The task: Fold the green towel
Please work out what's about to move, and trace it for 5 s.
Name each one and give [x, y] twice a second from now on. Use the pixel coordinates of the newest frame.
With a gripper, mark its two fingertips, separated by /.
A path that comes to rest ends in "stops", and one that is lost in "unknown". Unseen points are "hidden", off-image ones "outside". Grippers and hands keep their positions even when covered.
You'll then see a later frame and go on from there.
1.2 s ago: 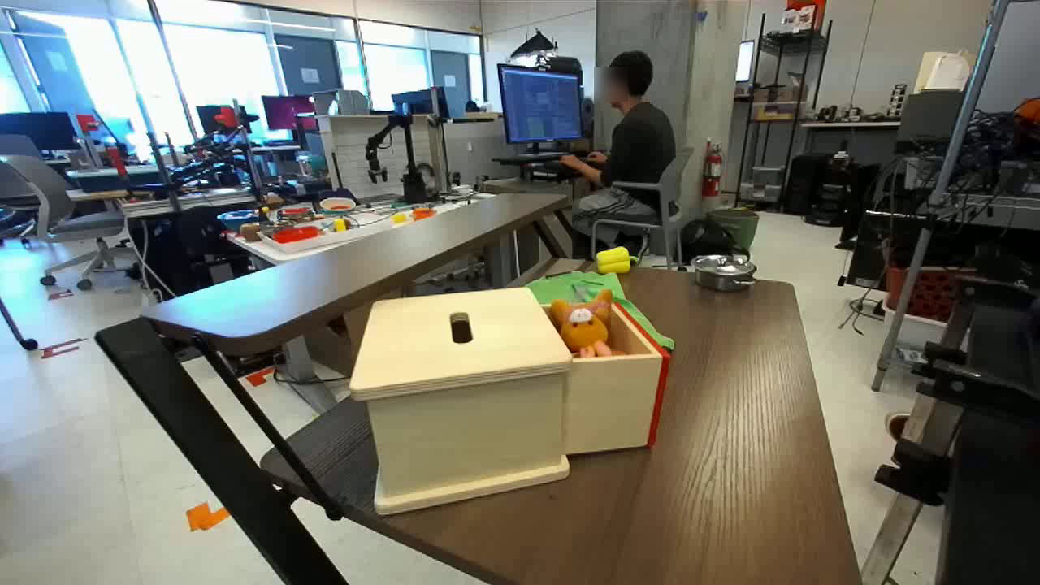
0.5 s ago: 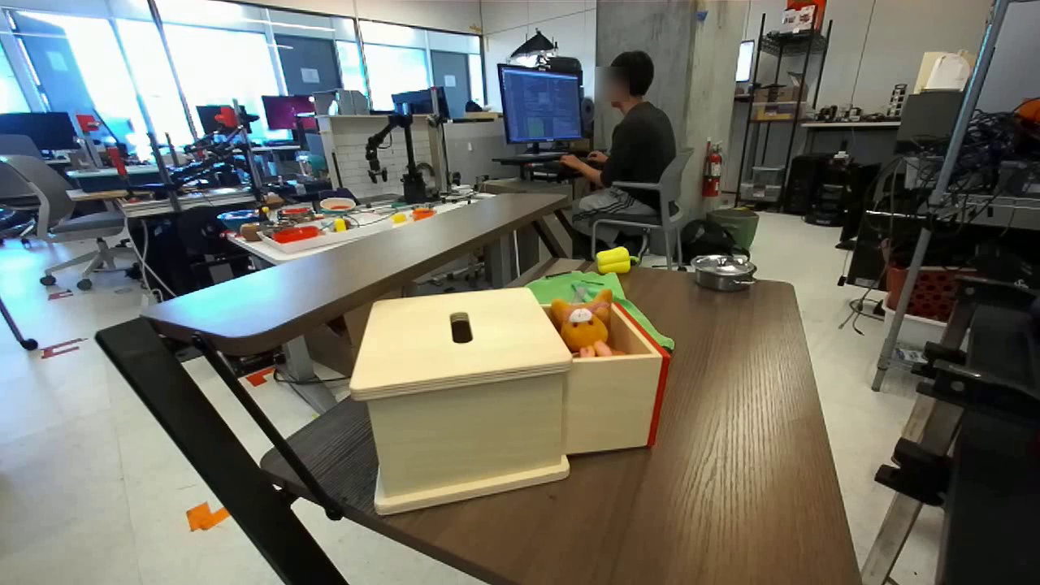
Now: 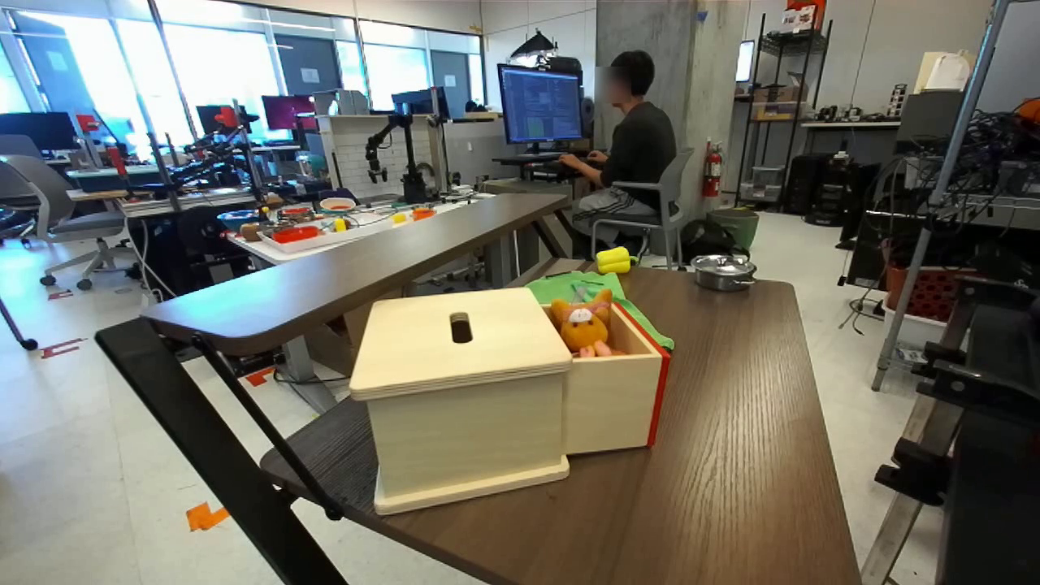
gripper: outside [840, 47]/[851, 28] [754, 166]/[786, 173] [725, 211]/[766, 237] [727, 213]/[768, 239] [723, 269]/[769, 300] [683, 299]/[718, 341] [660, 299]/[682, 346] [672, 315]/[696, 358] [683, 322]/[722, 362] [673, 325]/[722, 363]

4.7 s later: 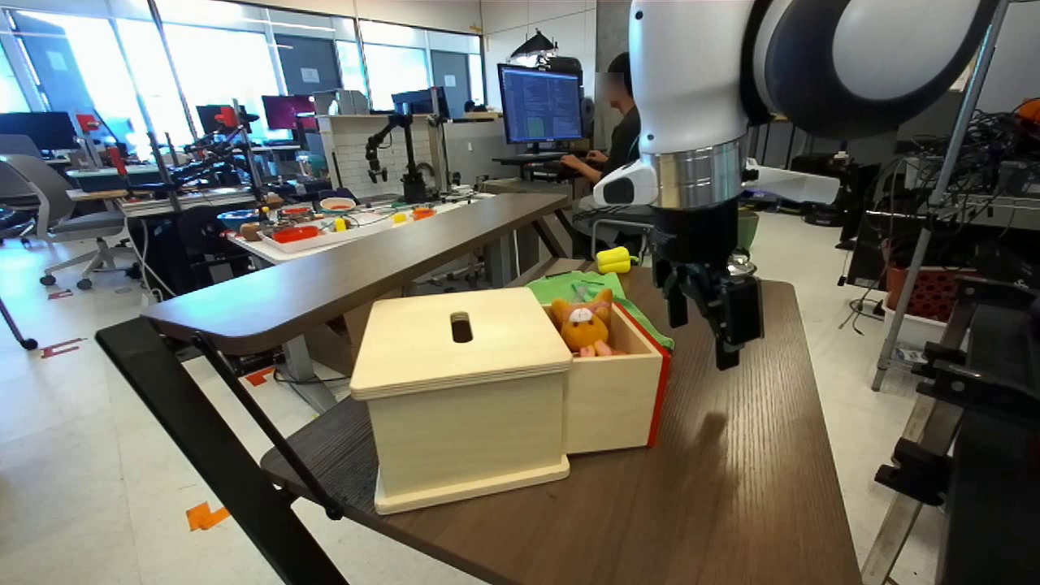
green towel: [590, 312] [590, 312] [590, 312] [591, 313] [592, 314] [593, 316] [596, 315] [601, 308] [609, 297] stops
gripper: [679, 325]/[725, 363] [670, 325]/[720, 362] [668, 339]/[718, 376] [671, 353]/[692, 369] [679, 358]/[680, 359] [676, 367]/[678, 368] [675, 356]/[676, 357] [692, 299]/[693, 300] [685, 251]/[686, 251] [665, 242]/[666, 243] [650, 259]/[650, 260]

